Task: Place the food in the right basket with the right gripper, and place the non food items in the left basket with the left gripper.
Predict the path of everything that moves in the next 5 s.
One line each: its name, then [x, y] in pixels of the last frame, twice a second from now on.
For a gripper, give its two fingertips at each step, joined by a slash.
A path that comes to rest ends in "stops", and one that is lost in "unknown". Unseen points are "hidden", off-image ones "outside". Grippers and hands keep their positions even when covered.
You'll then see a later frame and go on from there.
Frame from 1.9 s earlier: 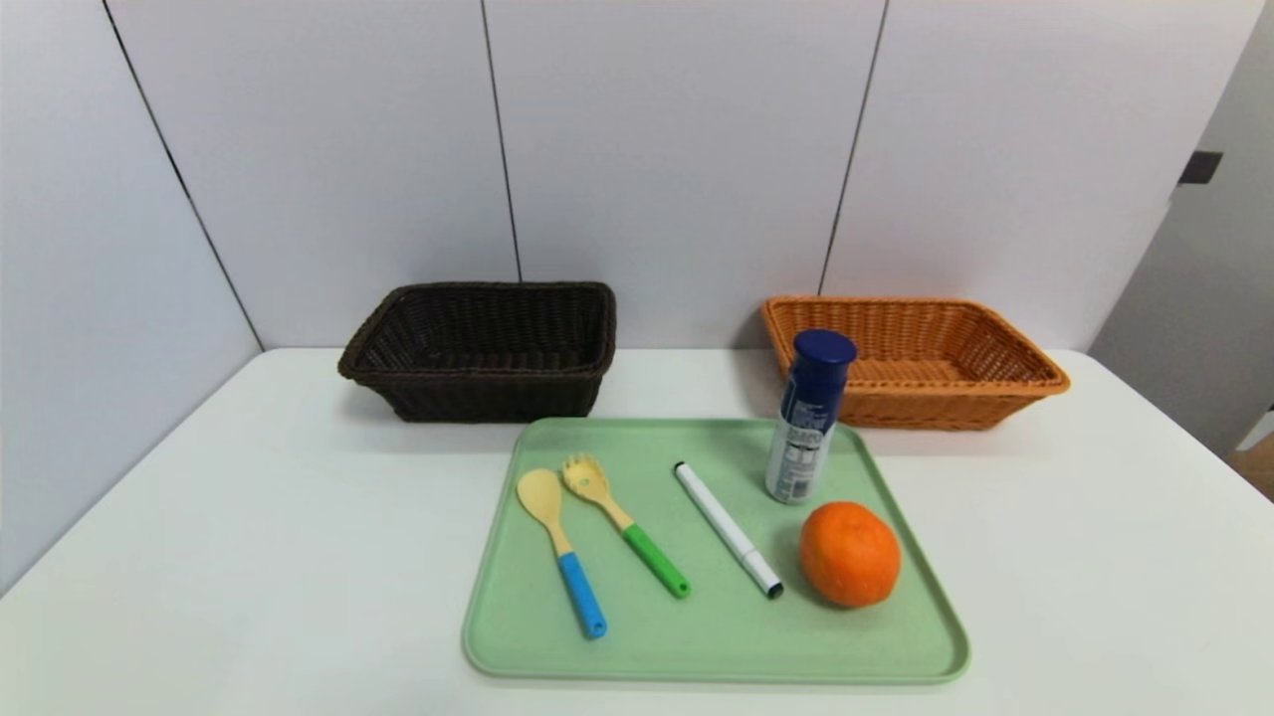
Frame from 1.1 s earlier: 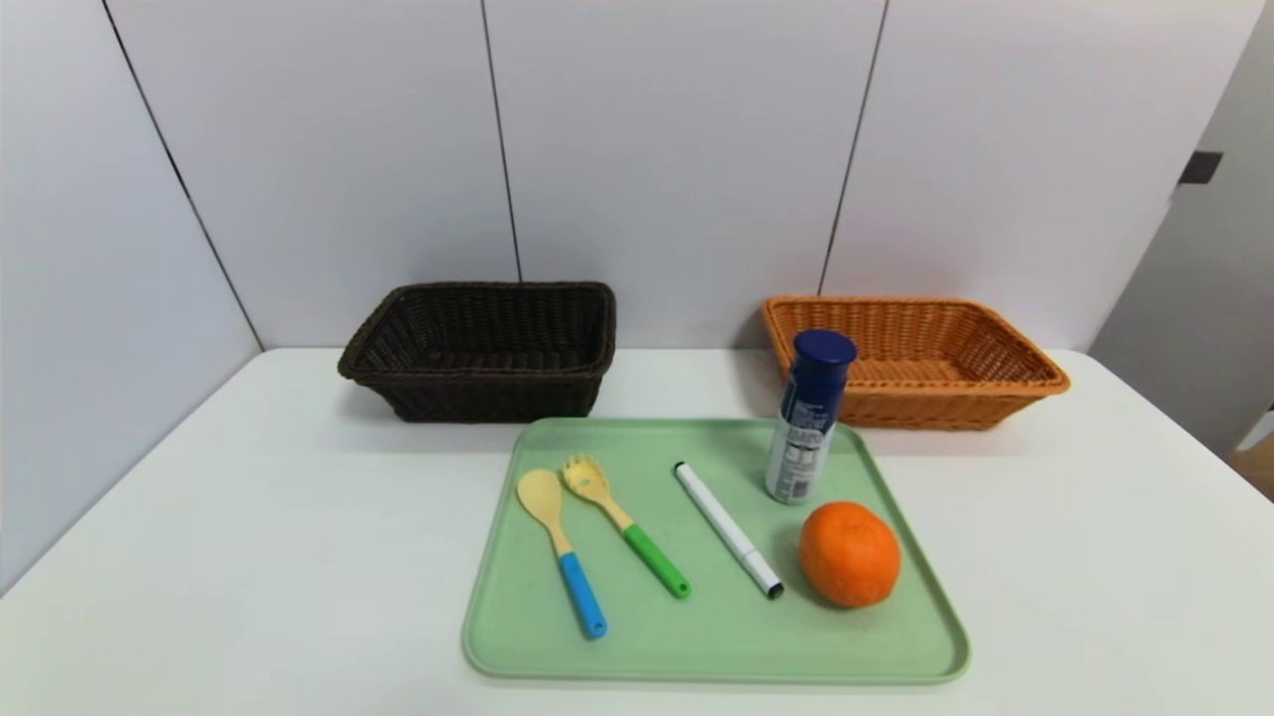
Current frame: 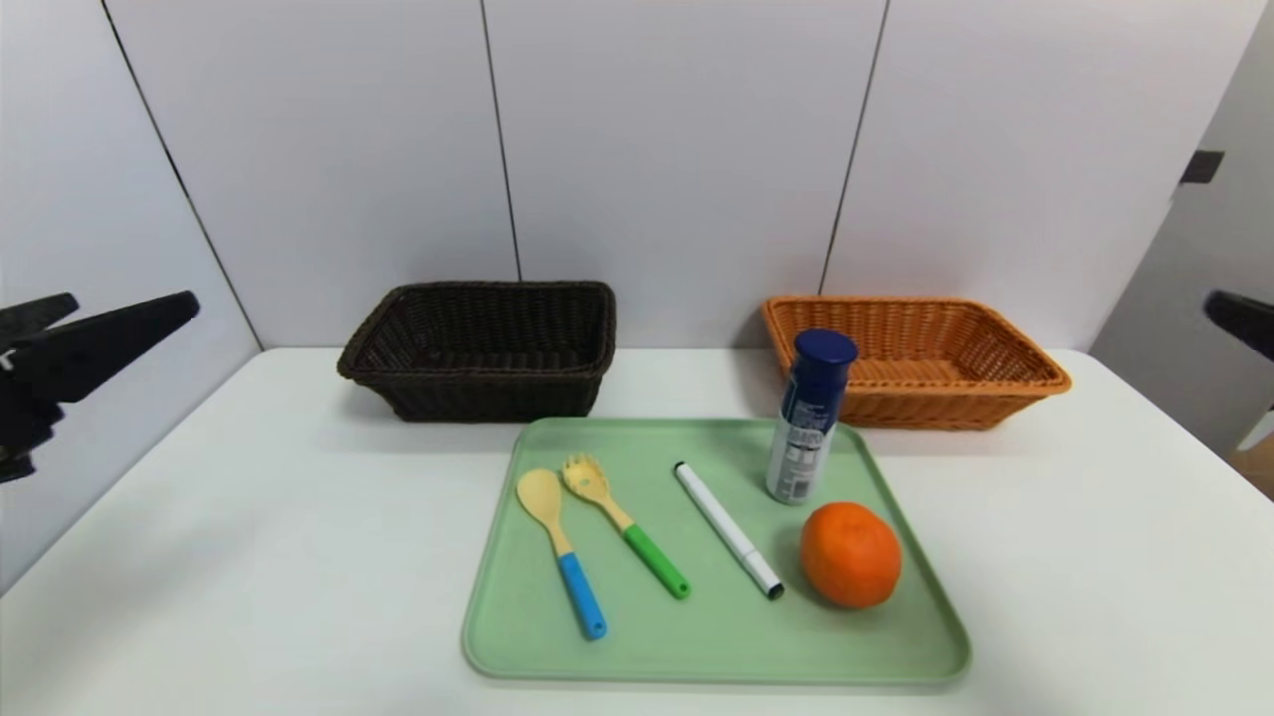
orange fruit: [850, 553] [850, 553] [850, 553] [850, 553] [850, 553] [850, 553] [850, 552] [852, 549] [894, 445] [939, 333] [973, 270]
robot's left gripper: [76, 312]/[192, 304] [161, 343]/[268, 333] [164, 358]/[272, 349] [160, 370]/[268, 361] [163, 379]/[270, 371] [167, 395]/[275, 388] [171, 397]/[278, 389] [171, 395]/[278, 386] [166, 398]/[273, 389] stops
robot's right gripper: [1179, 299]/outside [897, 367]/[980, 331] [908, 497]/[987, 450] [869, 537]/[945, 482] [823, 560]/[897, 503] [827, 581]/[900, 522] [825, 583]/[889, 531] [828, 573]/[875, 534] [848, 374]/[900, 342] [956, 224]/[1017, 207] [956, 292]/[1012, 281]

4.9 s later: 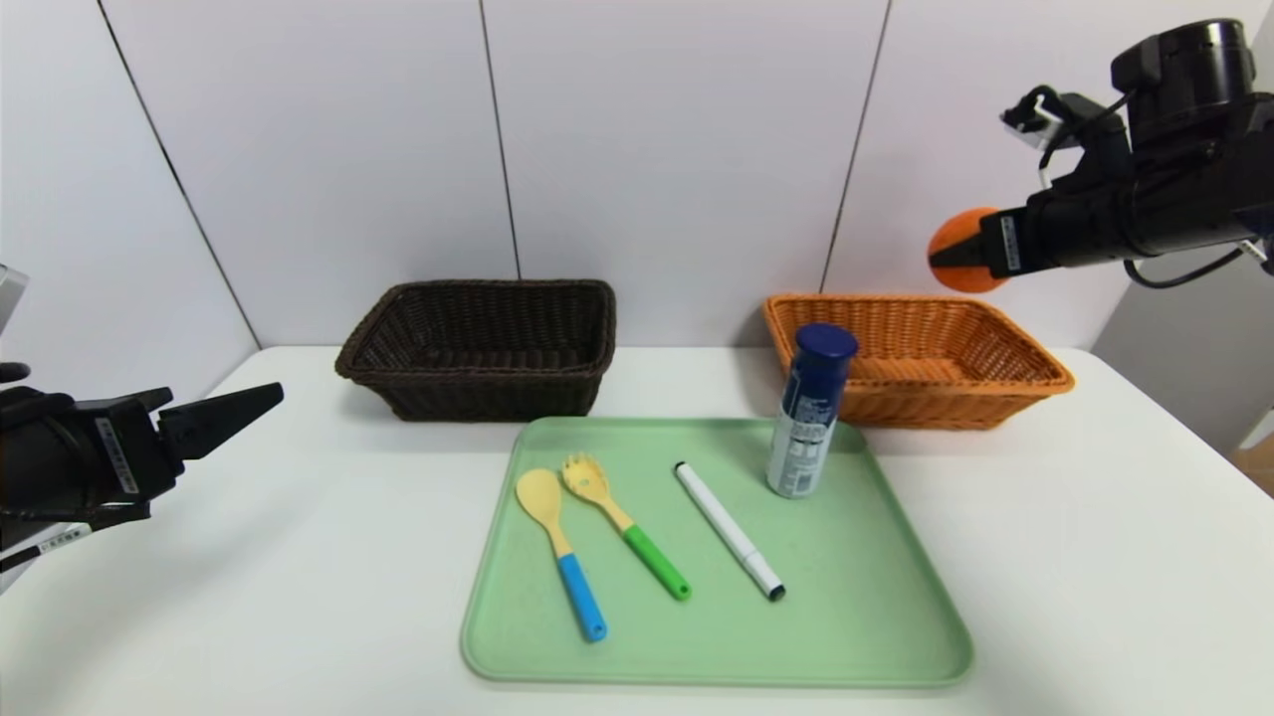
orange fruit: [971, 251] [976, 321] [958, 338] [941, 354] [932, 354] stops
robot's left gripper: [159, 404]/[267, 393] [155, 409]/[264, 398] [151, 422]/[262, 412] [151, 422]/[261, 412] [148, 419]/[259, 409] [137, 420]/[248, 407] [136, 438]/[248, 426] [132, 439]/[244, 427] [129, 441]/[242, 429] [122, 437]/[236, 426] [118, 437]/[232, 426]
robot's right gripper: [951, 270]/[1007, 257] [949, 332]/[1001, 323] [926, 345]/[975, 337] [916, 352]/[974, 342] [914, 337]/[984, 324] [903, 324]/[987, 306] [904, 415]/[994, 382] [857, 450]/[941, 408] [810, 451]/[890, 410] [782, 436]/[859, 399] [758, 419]/[833, 386]

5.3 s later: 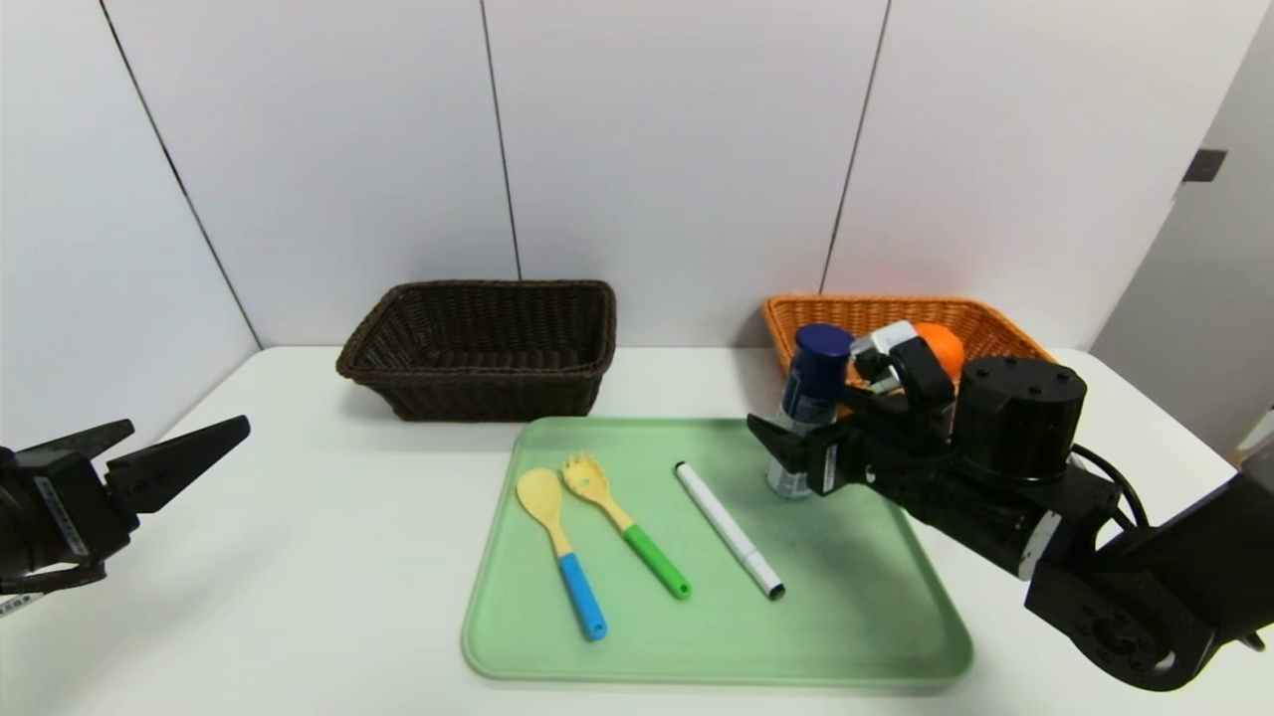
blue and white bottle: [810, 412] [810, 413] [859, 357] [961, 238] [940, 242] [901, 278] [882, 307] [880, 322] [888, 322] stops
robot's left gripper: [116, 437]/[230, 427] [108, 437]/[224, 426] [105, 438]/[220, 429] [104, 438]/[219, 428] [135, 380]/[239, 360] [161, 393]/[263, 372] [161, 392]/[263, 372] [159, 395]/[260, 375] [149, 390]/[252, 370] [141, 385]/[244, 366] [135, 384]/[239, 365]
robot's right gripper: [761, 420]/[826, 390] [781, 415]/[815, 399] [808, 364]/[846, 348] [937, 218]/[980, 212] [912, 235]/[952, 230] [875, 283]/[910, 276] [862, 299]/[896, 292] [853, 293]/[908, 283] [865, 286]/[937, 272] [905, 293]/[995, 276] [914, 293]/[1015, 263]

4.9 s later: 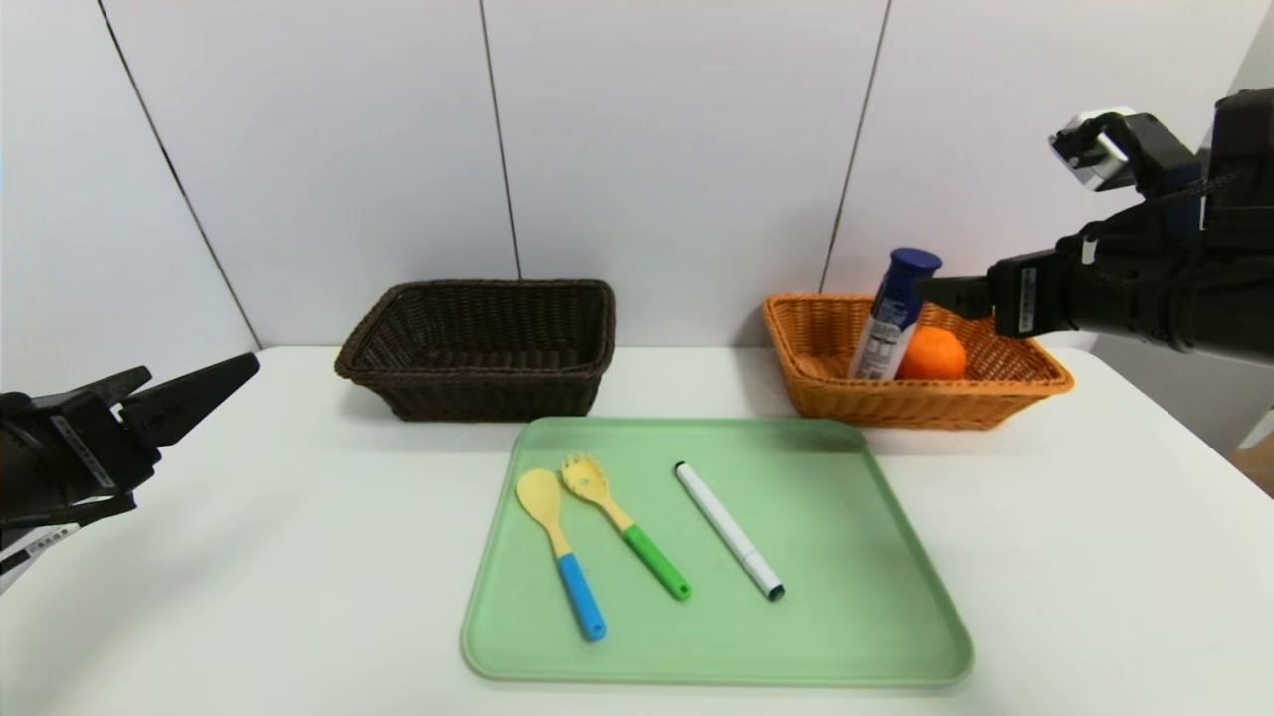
white marker pen: [729, 529] [729, 529] [729, 529] [729, 529] [729, 529] [729, 529] [738, 527] [748, 482] [686, 336] [608, 264] [549, 257]
robot's left gripper: [135, 383]/[240, 364] [131, 391]/[237, 375] [169, 358]/[267, 346] [201, 383]/[294, 372] [202, 385]/[295, 374] [202, 374]/[294, 365] [199, 367]/[292, 358] [199, 363]/[292, 355] [200, 367]/[293, 359] [191, 360]/[286, 354] [188, 361]/[284, 355]
robot's right gripper: [923, 289]/[1024, 263] [791, 403]/[882, 353] [689, 513]/[772, 449] [698, 542]/[771, 481] [699, 547]/[770, 492] [701, 538]/[766, 488] [722, 523]/[748, 503] [733, 481]/[739, 477] [670, 262]/[677, 260] [570, 243]/[577, 240] [538, 241]/[544, 238]

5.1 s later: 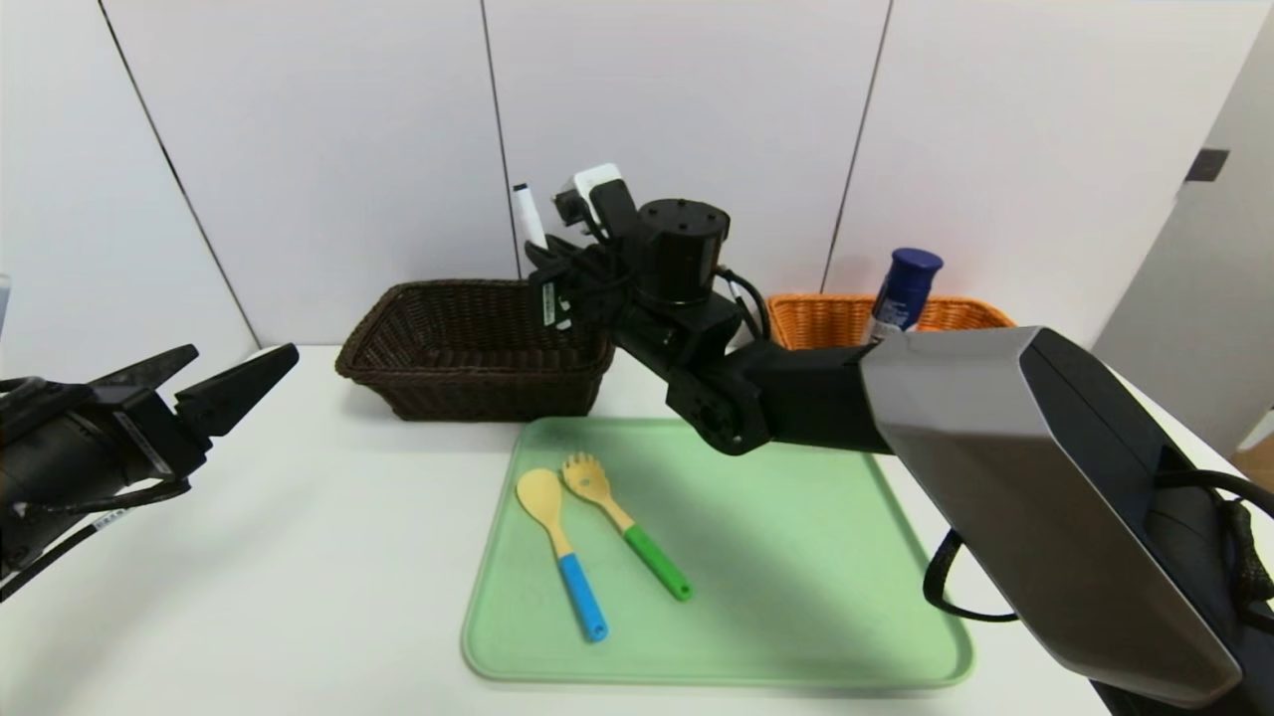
white marker pen: [541, 257] hidden [522, 372] [522, 372] [522, 372] [522, 372] [522, 372] [522, 372] hidden hidden [522, 372]
robot's left gripper: [188, 360]/[283, 355] [185, 360]/[281, 354] [186, 313]/[281, 307] [249, 307]/[338, 296] [289, 430]/[404, 402] [385, 490]/[512, 456] [470, 494]/[585, 457] [476, 524]/[587, 491] [491, 543]/[601, 511] [498, 560]/[607, 530] [494, 574]/[603, 547]
robot's right gripper: [534, 244]/[541, 241] [514, 268]/[558, 248] [577, 199]/[645, 174] [723, 238]/[802, 200] [803, 275]/[894, 224] [809, 287]/[902, 234] [803, 301]/[892, 249] [793, 299]/[881, 249] stops

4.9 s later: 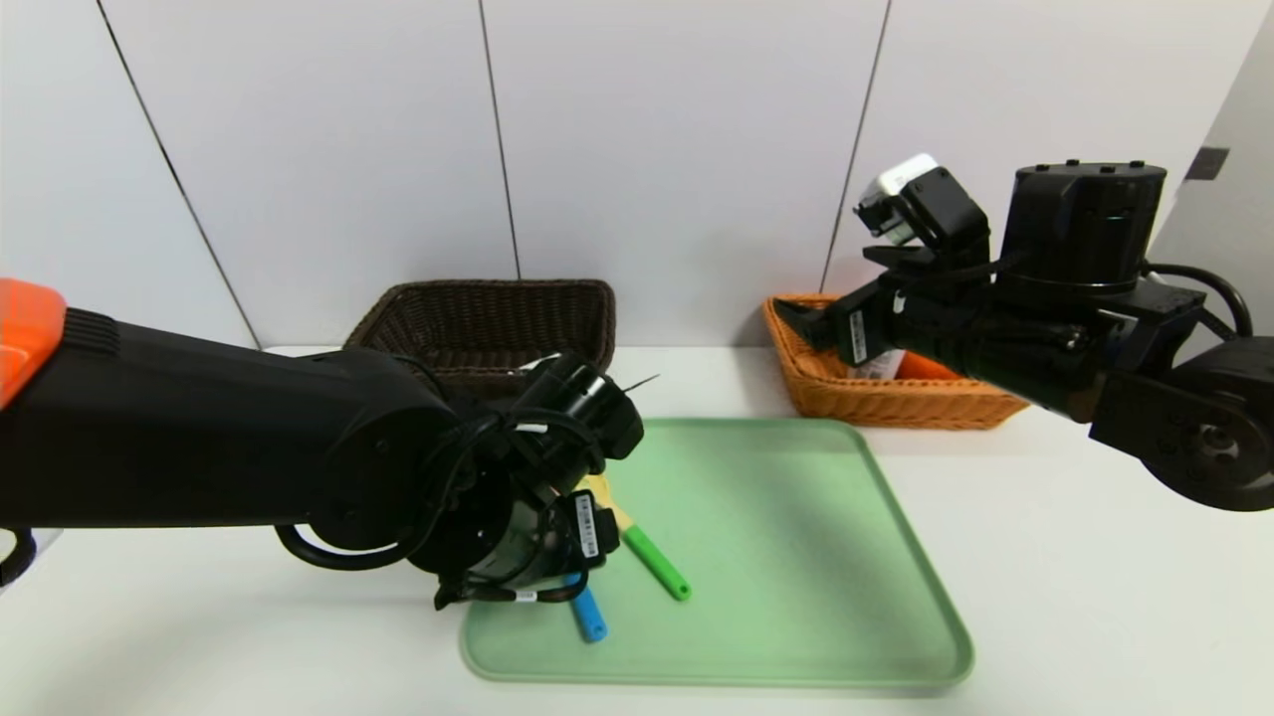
blue-handled wooden spoon: [559, 547] [559, 547] [559, 547] [559, 547] [558, 551] [553, 557] [543, 538] [516, 411] [464, 245] [468, 266] [474, 282]
green-handled wooden fork: [623, 523] [623, 523] [623, 523] [623, 523] [623, 523] [680, 512] [826, 483] stops
robot's left gripper: [493, 571]/[602, 544] [500, 580]/[609, 556] [506, 573]/[612, 550] [505, 582]/[614, 563] [510, 587]/[588, 575] [551, 580]/[557, 579] [537, 556]/[544, 555] [514, 430]/[521, 429] [466, 272]/[472, 272] [467, 292]/[473, 292] [458, 309]/[488, 308]

